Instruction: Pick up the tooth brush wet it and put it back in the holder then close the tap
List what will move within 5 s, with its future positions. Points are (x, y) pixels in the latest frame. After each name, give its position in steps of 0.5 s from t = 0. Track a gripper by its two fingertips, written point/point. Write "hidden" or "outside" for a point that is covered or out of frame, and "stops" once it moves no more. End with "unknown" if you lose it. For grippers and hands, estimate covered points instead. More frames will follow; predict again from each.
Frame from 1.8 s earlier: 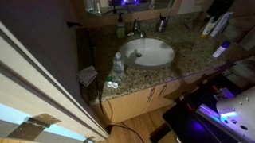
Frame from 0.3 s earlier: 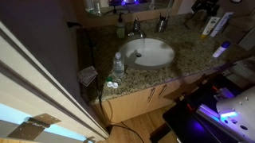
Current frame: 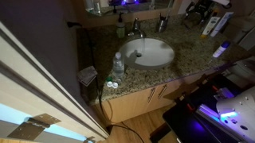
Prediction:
blue toothbrush: (167, 16) (167, 16) (167, 16) (167, 16) (167, 16) (167, 16) (167, 16) (167, 14) (176, 6) (184, 2) (188, 12)
gripper: (197, 24)/(186, 20) (192, 21)/(182, 15) (180, 21)/(173, 13) (172, 20)/(167, 11) (171, 22)/(165, 14) (168, 22)/(164, 16) (167, 20)/(166, 19) (167, 18)/(166, 17) outside outside (202, 12)/(201, 12)

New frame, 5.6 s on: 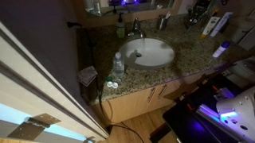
blue toothbrush: (192, 25) (184, 34) (185, 38) (185, 39) (185, 39) (185, 39) (185, 40) (185, 38) (183, 28) (182, 26) (170, 36)
gripper: (192, 26)/(191, 26) (184, 35)/(183, 34) (189, 34)/(182, 32) (200, 30)/(190, 25) (201, 36)/(191, 31) (195, 41)/(185, 36) (193, 40)/(187, 37) (192, 39)/(191, 38) (189, 25)/(188, 25) (190, 22)/(189, 22) (176, 32)/(175, 32)

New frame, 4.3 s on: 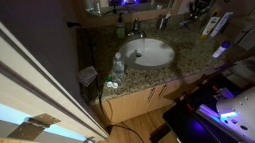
blue toothbrush: (187, 22) (172, 33) (169, 39) (163, 41) (155, 41) (151, 39) stops
gripper: (192, 21)/(191, 20) (178, 31)/(177, 31) (177, 34)/(176, 34) (167, 40)/(166, 40) (162, 39)/(161, 39) (159, 36)/(159, 35) stops

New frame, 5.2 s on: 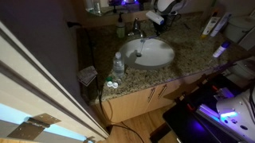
blue toothbrush: (149, 38) (156, 34) (171, 28) (175, 30) (178, 32) (176, 35) (175, 35) stops
gripper: (158, 35)/(157, 35) (164, 31)/(163, 30) (180, 24)/(180, 23) (184, 29)/(184, 29) (188, 33)/(187, 32) (185, 35)/(184, 34) (184, 35)/(178, 31) (181, 35)/(174, 30) (175, 36)/(169, 31) (175, 38)/(169, 33) (173, 36)/(171, 34)

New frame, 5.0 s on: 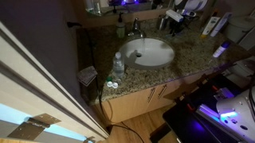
blue toothbrush: (173, 35) (172, 32) (173, 24) (177, 14) (175, 8) (169, 10) (165, 10) (162, 10) (160, 11) (156, 16) (150, 30)
gripper: (173, 36)/(171, 34) (172, 35)/(171, 34) (172, 27)/(172, 26) (176, 15)/(176, 14) (176, 8)/(175, 7) (169, 9)/(168, 9) (163, 6)/(162, 5) (161, 10)/(161, 10) (161, 12)/(160, 11) (162, 11)/(160, 8) (167, 10)/(162, 3)

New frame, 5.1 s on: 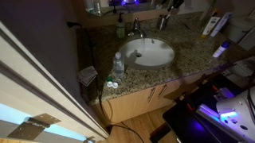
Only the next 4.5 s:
blue toothbrush: (149, 35) (149, 35) (149, 35) (149, 35) (149, 35) (149, 35) (149, 35) (149, 35) (150, 35) (153, 29)
gripper: (168, 11)/(162, 5) (170, 19)/(162, 12) (173, 24)/(163, 19) (171, 26)/(160, 22) (159, 33)/(149, 29) (159, 35)/(149, 32) (156, 40)/(147, 38) (153, 41)/(147, 39) (150, 39)/(149, 39) (150, 34)/(149, 34)

